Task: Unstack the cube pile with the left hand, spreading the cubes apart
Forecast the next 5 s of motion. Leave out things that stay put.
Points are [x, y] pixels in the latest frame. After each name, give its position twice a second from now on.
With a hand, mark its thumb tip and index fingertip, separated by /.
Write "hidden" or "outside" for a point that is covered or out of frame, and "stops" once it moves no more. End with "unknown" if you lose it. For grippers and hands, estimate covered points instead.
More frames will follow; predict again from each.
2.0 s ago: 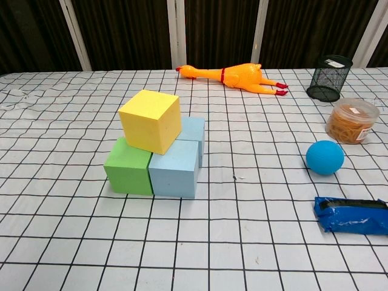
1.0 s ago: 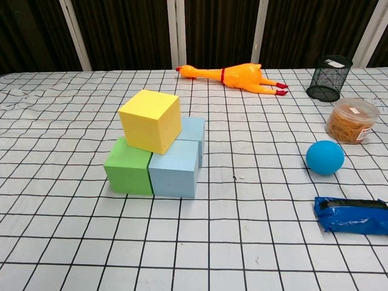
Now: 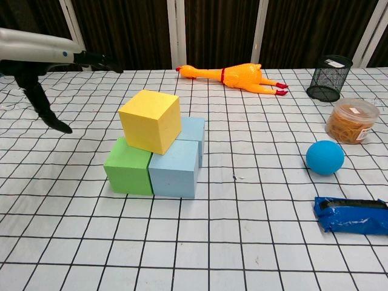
yellow cube: [150, 121] [150, 121] [141, 119] [96, 89] [52, 78] [73, 95] [85, 111] [84, 113] stops
five-fingered robot hand: [70, 132]/[121, 71] [125, 140]/[169, 82] [141, 133]/[173, 89] [100, 106]/[128, 63] [55, 97]/[83, 56] [75, 101]/[100, 57] [82, 103]/[112, 42] [55, 132]/[99, 67] [1, 194]/[65, 134] [36, 202]/[95, 143] [73, 198]/[125, 139]

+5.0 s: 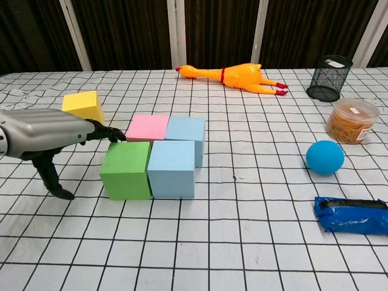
green cube: [126, 171] [126, 171] [126, 172] [126, 172] [126, 172] [126, 172] [128, 168] [118, 154] [79, 130] [19, 152] [11, 178]
pink cube: [148, 139] [157, 139] [161, 139] [161, 139] [161, 139] [162, 139] [170, 138] stops
light blue cube: [184, 141] [194, 140] [198, 139] [198, 139] [198, 139] [200, 139] [208, 138] stops
five-fingered robot hand: [73, 198]/[125, 139] [88, 198]/[136, 139] [89, 189]/[136, 134] [77, 198]/[126, 138] [79, 202]/[126, 139] [96, 199]/[139, 136] [110, 192]/[150, 135] [102, 176]/[135, 124] [63, 154]/[97, 100] [0, 173]/[43, 116] [2, 188]/[41, 130]

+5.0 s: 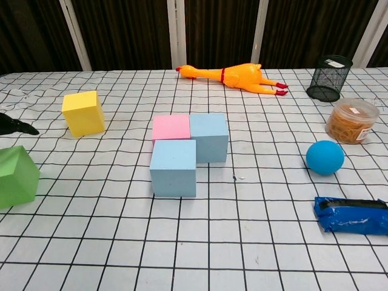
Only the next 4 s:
pink cube: [172, 138] [172, 138] [172, 138] [172, 138] [175, 136] [156, 120] [126, 97] [144, 102] [145, 107]
five-fingered robot hand: [0, 191]/[38, 133] [38, 154]/[82, 92] [108, 157]/[142, 99] [148, 164]/[178, 106] [156, 160]/[189, 105] [142, 140]/[170, 91] [113, 114]/[139, 63] [125, 114]/[152, 62] [96, 111]/[128, 37]

